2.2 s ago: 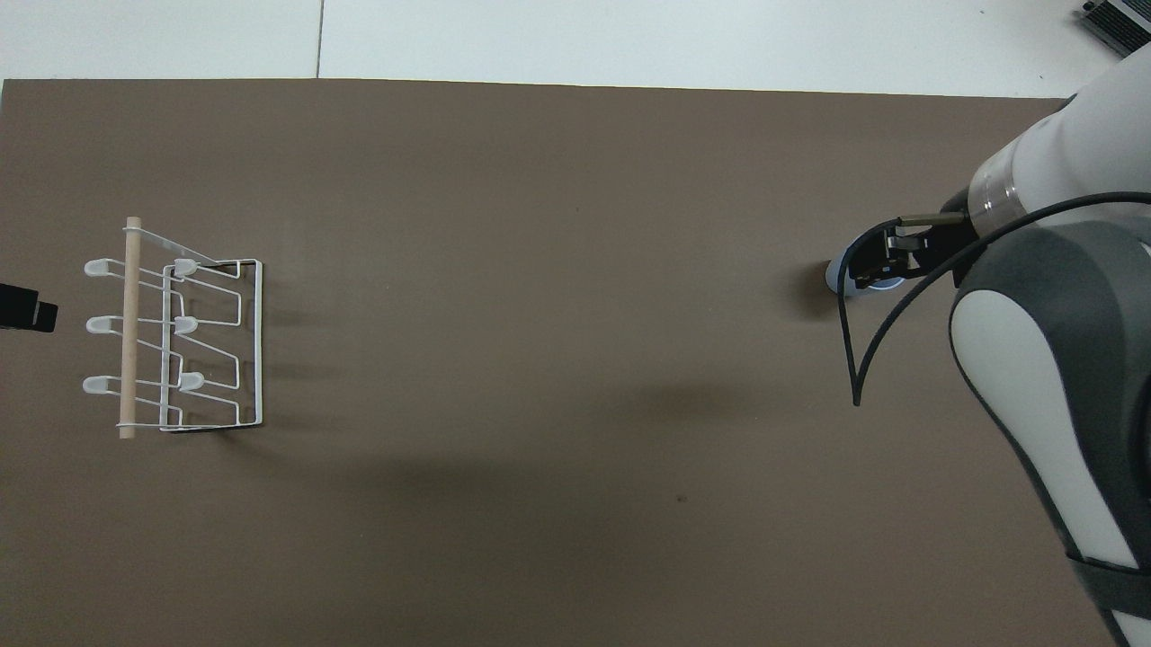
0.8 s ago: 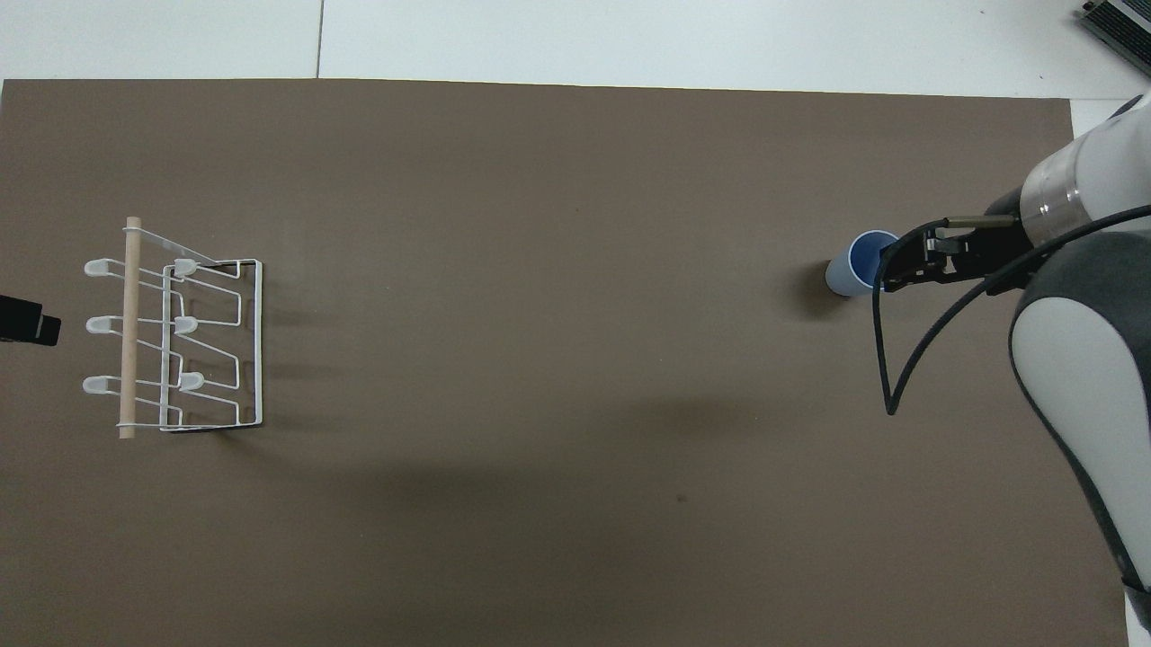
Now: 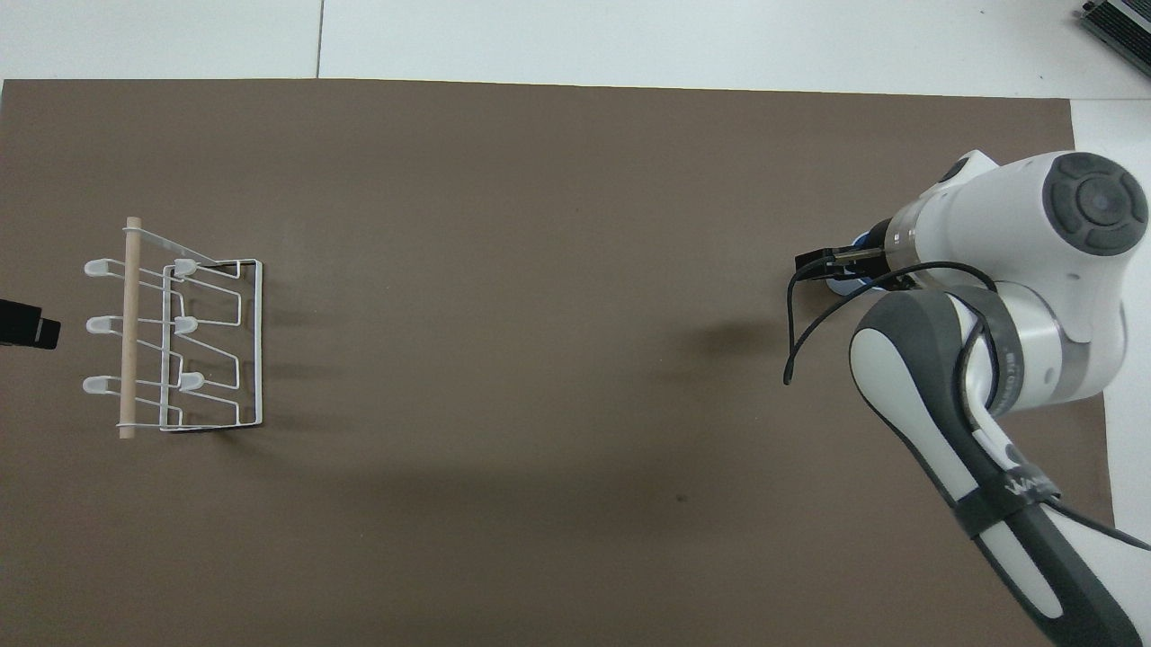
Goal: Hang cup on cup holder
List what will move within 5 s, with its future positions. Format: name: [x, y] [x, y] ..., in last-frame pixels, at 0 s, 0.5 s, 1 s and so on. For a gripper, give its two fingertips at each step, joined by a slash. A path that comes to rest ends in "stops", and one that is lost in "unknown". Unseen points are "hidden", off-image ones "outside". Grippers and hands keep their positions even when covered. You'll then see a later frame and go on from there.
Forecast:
light blue cup: [861, 264] [861, 264] [861, 266] [861, 277] [879, 254] [785, 267] [652, 294] [400, 335] [297, 360] [297, 354] [301, 349]
robot's left gripper: [41, 332]/outside [42, 332]/outside [44, 332]/outside [39, 332]/outside [39, 332]/outside [34, 332]/outside [72, 352]/outside [148, 391]/[83, 319] [196, 421]/[192, 316] [220, 425]/[238, 316] [260, 397]/[270, 285]
robot's right gripper: [875, 267]/[805, 272] [867, 277]/[802, 283] [870, 282]/[819, 288] [845, 282]/[841, 282] [862, 260]/[858, 261] [831, 263]/[826, 264] [643, 297]/[639, 297] [393, 312]/[388, 310] [300, 332]/[296, 328] [304, 328]/[300, 324] [309, 322]/[305, 317]

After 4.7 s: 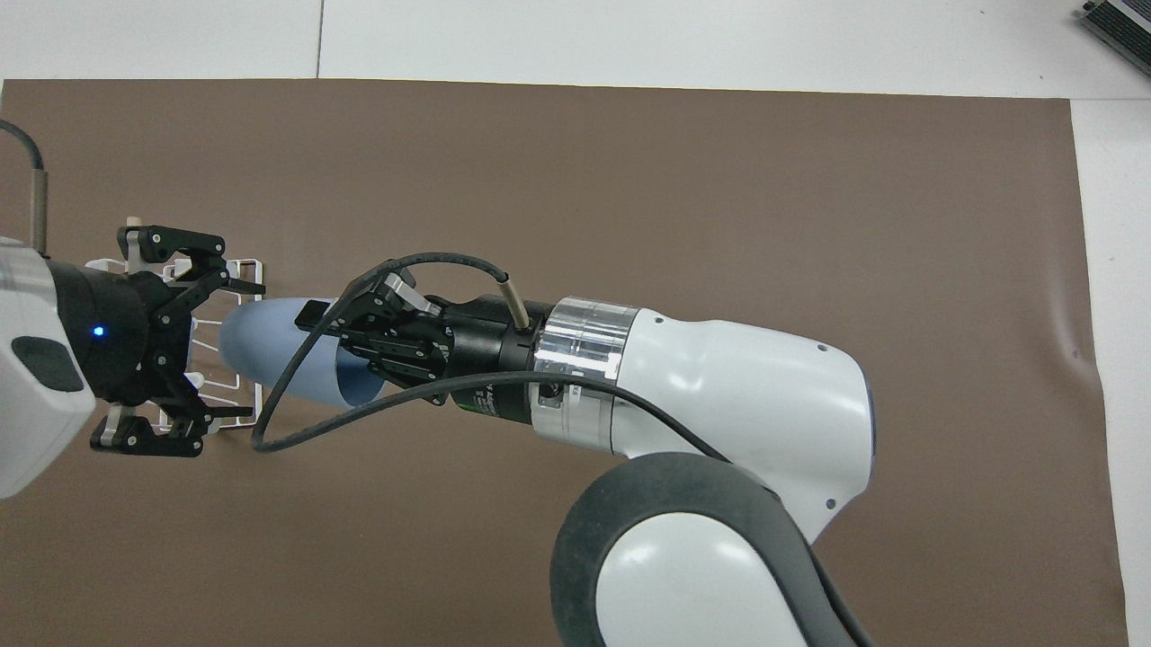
light blue cup: [300, 349] [302, 349] [306, 347] [301, 348] [260, 328] [207, 313] [177, 286] [147, 260] [131, 240] stops
robot's left gripper: [235, 403]/[247, 292] [289, 397]/[298, 284] [312, 386]/[319, 297] [306, 386]/[313, 297] [253, 365]/[258, 277] [180, 353]/[186, 268] [136, 302]/[142, 222] [116, 295]/[116, 221] [122, 273]/[128, 204] stops
robot's right gripper: [308, 322]/[305, 317] [308, 323]/[305, 318] [311, 320]/[308, 316] [308, 323]/[305, 318] [326, 333]/[298, 289] [370, 316]/[328, 266] [424, 292]/[377, 259] [423, 291]/[377, 259] [446, 288]/[396, 263] [447, 288]/[397, 265] [457, 292]/[405, 276]

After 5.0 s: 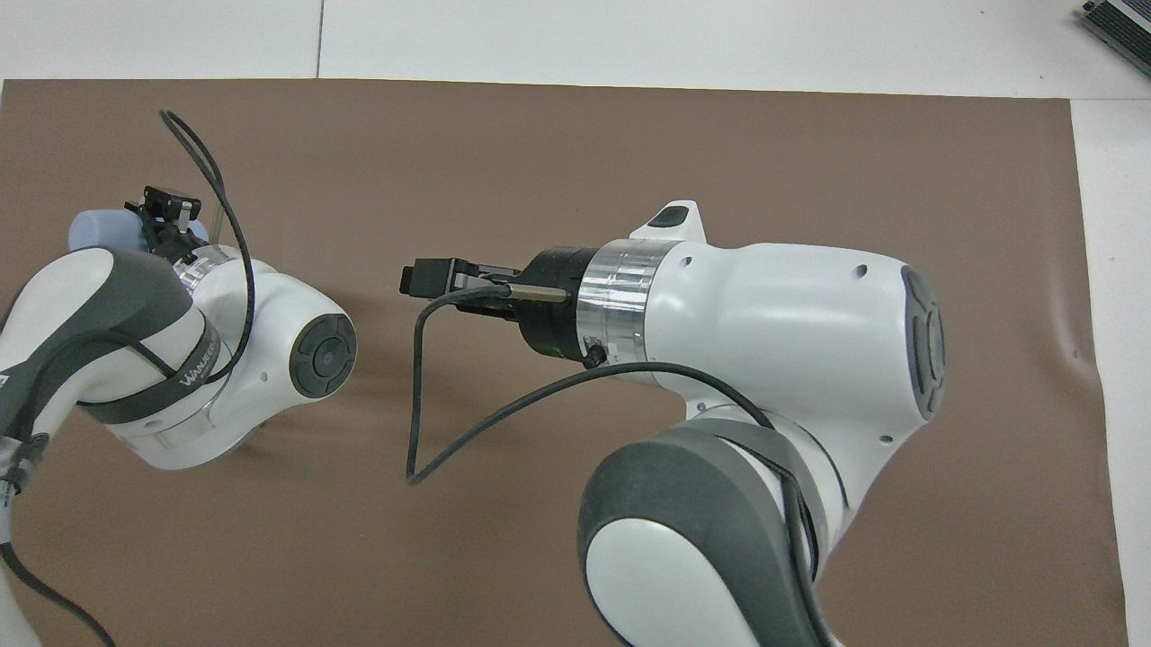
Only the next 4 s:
light blue cup: [137, 239] [139, 243] [188, 270] [205, 276] stops
robot's left gripper: [119, 272]/[128, 208] [118, 276]/[127, 213] [123, 284]/[135, 213] [121, 290]/[133, 212] [126, 310]/[105, 230] [151, 358]/[73, 291] [123, 394]/[17, 365] [114, 341]/[6, 329] [98, 308]/outside
robot's right gripper: [448, 289]/[398, 267] [573, 274]/[527, 251] [552, 266]/[504, 240] [742, 216]/[692, 217] [863, 221]/[809, 240] [876, 274]/[826, 285] [894, 295]/[833, 300] [959, 284]/[885, 286] [982, 281]/[894, 281]

